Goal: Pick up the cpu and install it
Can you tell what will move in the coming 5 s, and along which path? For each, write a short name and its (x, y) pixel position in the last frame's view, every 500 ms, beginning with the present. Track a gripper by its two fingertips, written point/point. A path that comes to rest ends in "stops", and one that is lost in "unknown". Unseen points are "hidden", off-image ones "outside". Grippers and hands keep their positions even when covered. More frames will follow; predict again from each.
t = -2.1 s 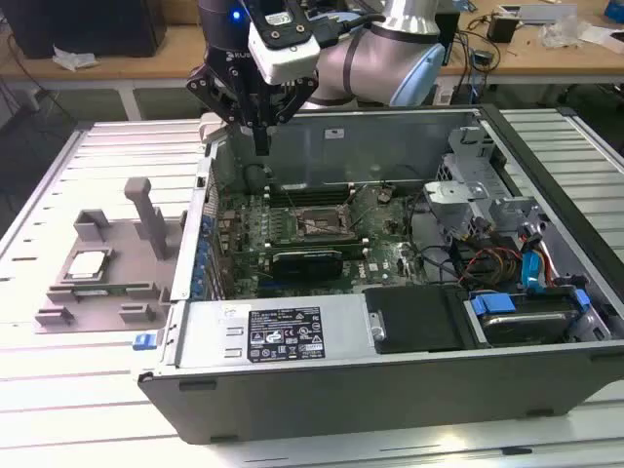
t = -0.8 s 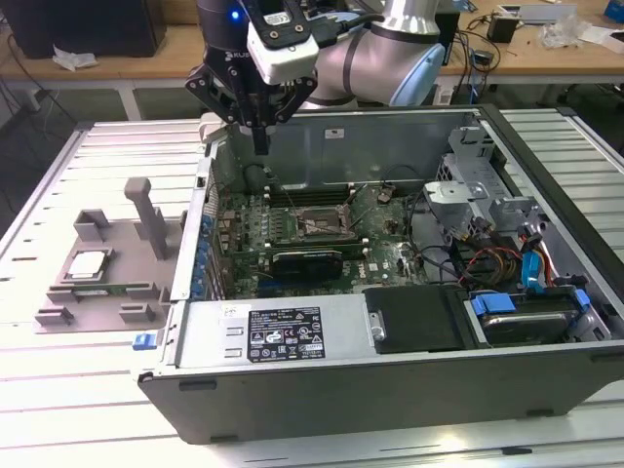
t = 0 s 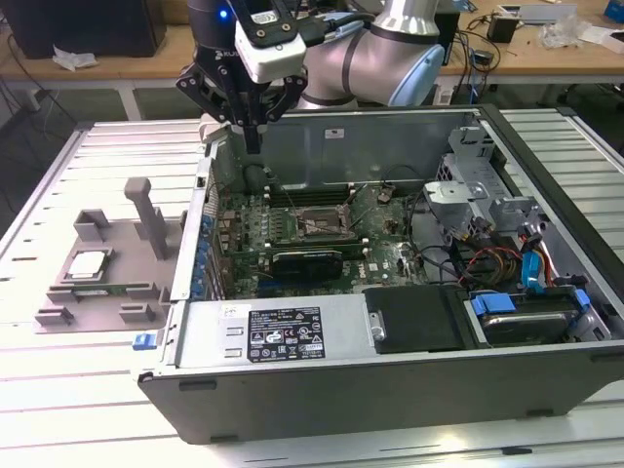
gripper: (256, 150)/(256, 150) (251, 149)/(251, 149) (246, 148)/(246, 148) (242, 148)/(242, 148) (237, 147)/(237, 147) (231, 146)/(231, 146) (224, 145)/(224, 145) (215, 143)/(215, 143) (201, 139)/(201, 139) (189, 137)/(189, 137) (175, 138)/(175, 138)

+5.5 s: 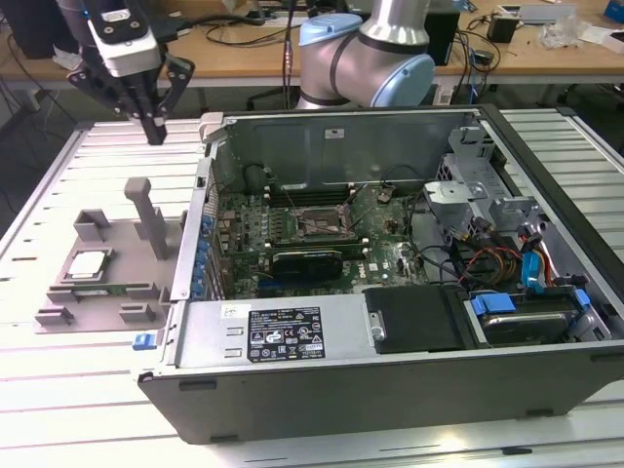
gripper: (156, 140)/(156, 140) (143, 141)/(143, 141) (122, 145)/(121, 145) (105, 152)/(105, 152) (93, 158)/(93, 158) (81, 163)/(81, 163) (73, 169)/(73, 169) (69, 175)/(69, 175) (64, 182)/(64, 182) stops

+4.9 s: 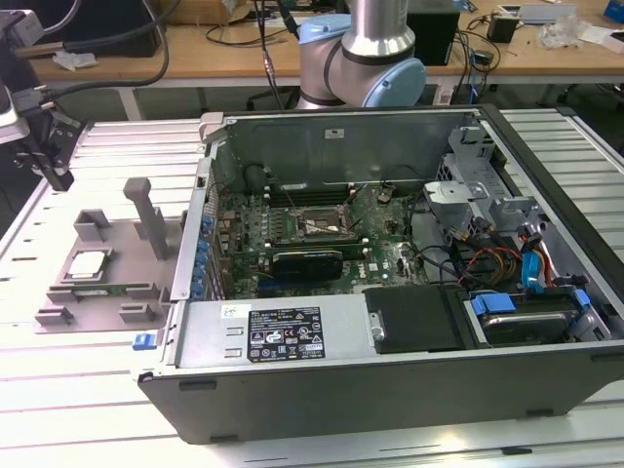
gripper: (63, 184)/(63, 184) (62, 184)/(62, 184) (62, 184)/(62, 184) (57, 186)/(56, 186) (56, 197)/(56, 197) (59, 206)/(59, 206) (62, 213)/(62, 213) (64, 219)/(64, 219) (64, 228)/(64, 228) (66, 236)/(65, 236) (71, 239)/(70, 239)

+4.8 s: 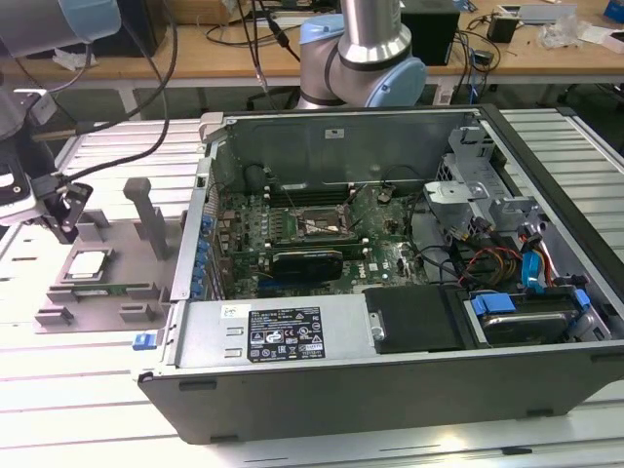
gripper: (69, 238)/(69, 238) (74, 245)/(74, 245) (77, 249)/(77, 249) (80, 253)/(80, 253) (81, 254)/(81, 254) (87, 254)/(75, 254) (96, 253)/(64, 254) (100, 255)/(64, 256) (102, 258)/(66, 259) stops

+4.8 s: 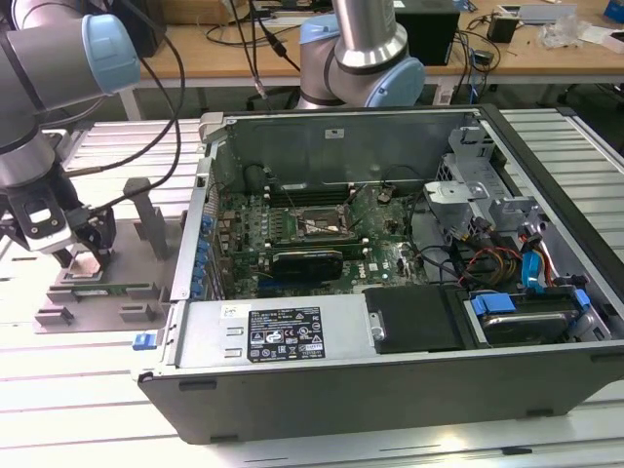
square silver CPU: (87, 264) (87, 264) (87, 264) (87, 264) (87, 264) (85, 262) (81, 258) (76, 251) (71, 243) (65, 234) (60, 225)
gripper: (102, 260)/(67, 261) (103, 261)/(68, 262) (103, 261)/(68, 263) (103, 261)/(68, 263) (101, 262)/(70, 263) (101, 261)/(70, 262) (97, 255)/(65, 256) (93, 248)/(60, 249) (86, 237)/(53, 238) (82, 229)/(48, 230) (75, 217)/(39, 217)

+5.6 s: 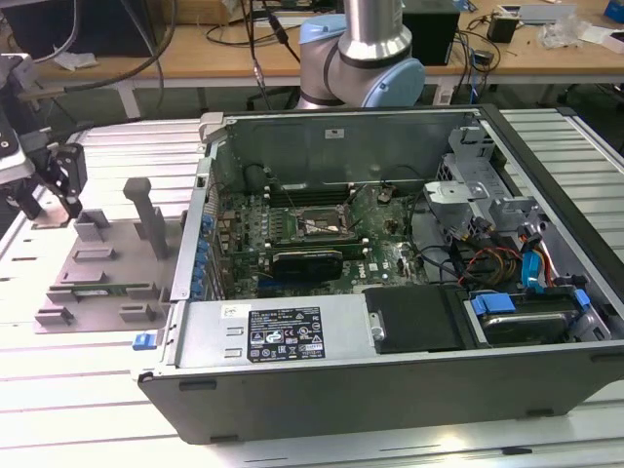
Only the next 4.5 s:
square silver CPU: (54, 214) (47, 205) (36, 190) (18, 164) (11, 147) (17, 143) (28, 140) (44, 140) (71, 139) (88, 138)
gripper: (71, 210)/(35, 211) (66, 201)/(29, 202) (60, 191)/(22, 192) (46, 168)/(6, 169) (27, 136)/outside (39, 136)/outside (58, 136)/(15, 137) (77, 136)/(34, 137) (102, 136)/(60, 137) (124, 136)/(83, 137)

